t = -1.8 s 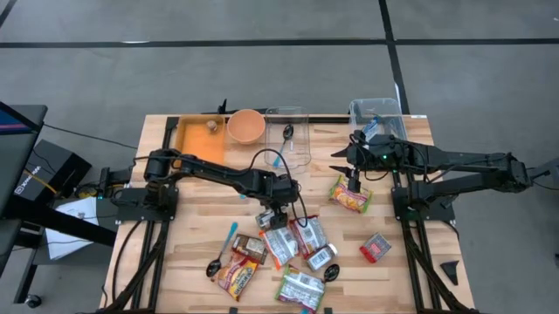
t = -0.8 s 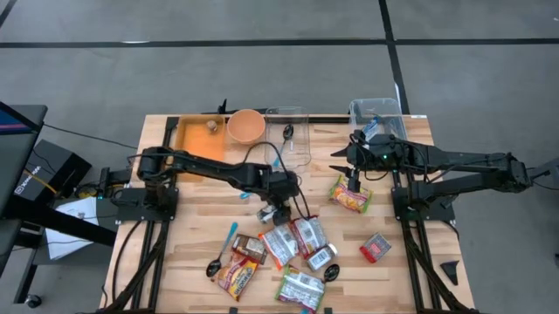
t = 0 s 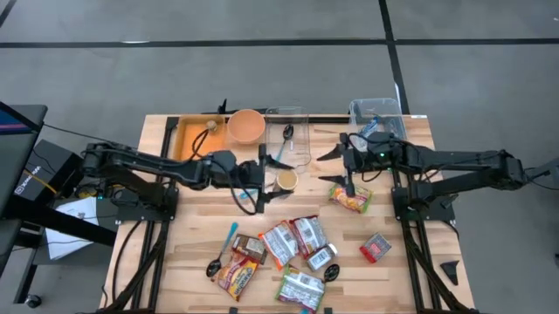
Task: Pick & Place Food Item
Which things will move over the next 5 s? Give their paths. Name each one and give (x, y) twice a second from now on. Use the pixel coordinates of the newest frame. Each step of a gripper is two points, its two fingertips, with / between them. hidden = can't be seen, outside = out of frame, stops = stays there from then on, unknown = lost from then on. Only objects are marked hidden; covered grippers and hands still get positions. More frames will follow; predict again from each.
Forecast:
spice jar with tan lid: (285, 182) (287, 173) (291, 170) (295, 168) (295, 167) (296, 167) (302, 173) (305, 188) (300, 203) (291, 210) (291, 214)
robot's left gripper: (295, 170)/(294, 191) (294, 160)/(295, 182) (301, 159)/(302, 180) (302, 157)/(304, 178) (302, 157)/(304, 178) (291, 141)/(297, 165) (276, 162)/(274, 187) (281, 186)/(277, 212) (291, 189)/(287, 215) (287, 207)/(280, 233) (293, 206)/(286, 229)
robot's right gripper: (317, 177)/(316, 160) (305, 184)/(301, 158) (299, 185)/(294, 159) (296, 185)/(291, 161) (296, 182)/(292, 164) (297, 181)/(294, 164) (304, 184)/(301, 167) (314, 201)/(309, 185) (310, 214)/(303, 199) (304, 216)/(297, 201) (303, 219)/(296, 204)

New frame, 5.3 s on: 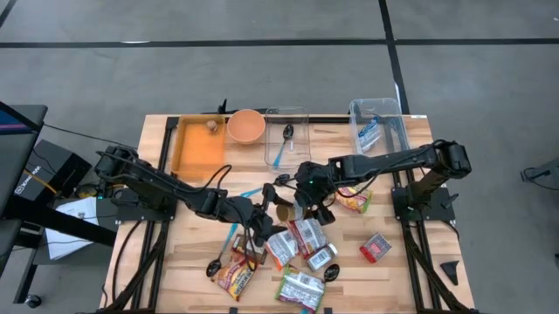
spice jar with tan lid: (290, 212) (290, 210) (290, 210) (269, 195) hidden hidden hidden (201, 128) stops
robot's left gripper: (293, 205)/(288, 228) (292, 202)/(289, 220) (292, 202)/(289, 219) (272, 190)/(271, 207) (231, 158)/(237, 173) (204, 129)/(213, 141) (190, 124)/(199, 134) (196, 122)/(208, 129) (198, 123)/(210, 129) (199, 117)/(214, 126) (215, 121)/(222, 127)
robot's right gripper: (303, 218)/(296, 204) (303, 218)/(296, 203) (304, 221)/(294, 200) (307, 213)/(300, 194) stops

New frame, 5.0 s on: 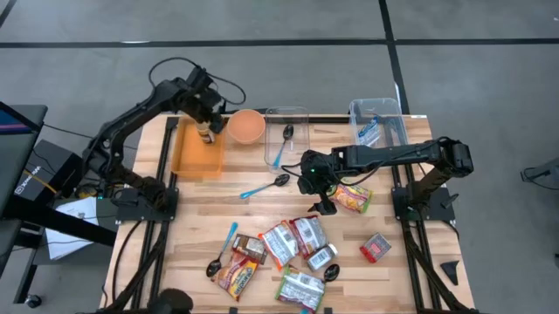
robot's left gripper: (215, 121)/(222, 127) (216, 141)/(216, 141) (210, 136)/(210, 136) (206, 127)/(206, 127) (205, 122)/(205, 122) (221, 117)/(221, 117) (249, 139)/(249, 139) (243, 187)/(243, 188) (247, 228)/(245, 232) (248, 227)/(246, 233) (263, 196)/(264, 202)

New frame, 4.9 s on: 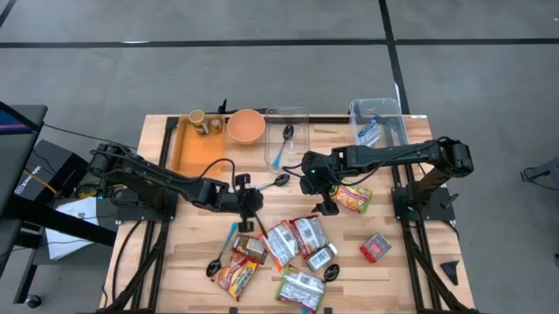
spoon with blue handle: (266, 187) (266, 187) (266, 187) (266, 188) (266, 194) (271, 184) (281, 140) (286, 126) (287, 130) (286, 136) (287, 139)
robot's left gripper: (261, 200)/(261, 206) (267, 182)/(269, 189) (267, 182)/(269, 189) (266, 191)/(266, 191) (266, 202)/(266, 203) (276, 185)/(276, 185) (283, 136)/(283, 136) (287, 122)/(287, 122) (291, 126)/(291, 126) (290, 134)/(290, 134) (289, 135)/(289, 135)

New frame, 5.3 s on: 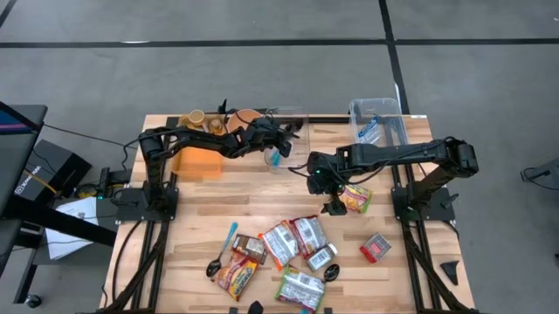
robot's left gripper: (289, 135)/(289, 136) (292, 132)/(293, 133) (287, 153)/(287, 155) (253, 197)/(252, 199) (248, 206)/(248, 208) (251, 217)/(250, 219) (266, 230)/(263, 236) (276, 231)/(271, 242) (275, 228)/(270, 238) stops
robot's right gripper: (322, 213)/(316, 193) (321, 213)/(315, 193) (322, 213)/(316, 193) (321, 212)/(315, 193) (320, 212)/(314, 193) (321, 212)/(315, 193) (323, 213)/(317, 193) (324, 214)/(318, 194) (332, 229)/(320, 208) (321, 237)/(313, 216) (310, 233)/(304, 214)

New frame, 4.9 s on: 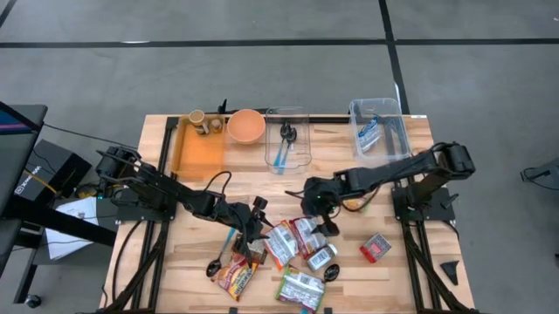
dark red snack pouch: (308, 235) (308, 235) (308, 235) (310, 235) (318, 220) (341, 175) (366, 137) (378, 123) (379, 124) (376, 131) (373, 136)
robot's left gripper: (273, 229)/(269, 238) (273, 229)/(269, 237) (273, 229)/(269, 237) (272, 229)/(269, 237) (270, 212)/(268, 220) (265, 194)/(265, 202) (264, 189)/(264, 197) stops
robot's right gripper: (311, 234)/(304, 214) (309, 233)/(304, 219) (308, 229)/(305, 222) (307, 225)/(307, 225) (315, 213)/(315, 213) (345, 170)/(345, 170) (380, 125)/(380, 125) (392, 115)/(392, 115) (392, 117)/(392, 117) (387, 129)/(387, 129) (379, 135)/(379, 135)

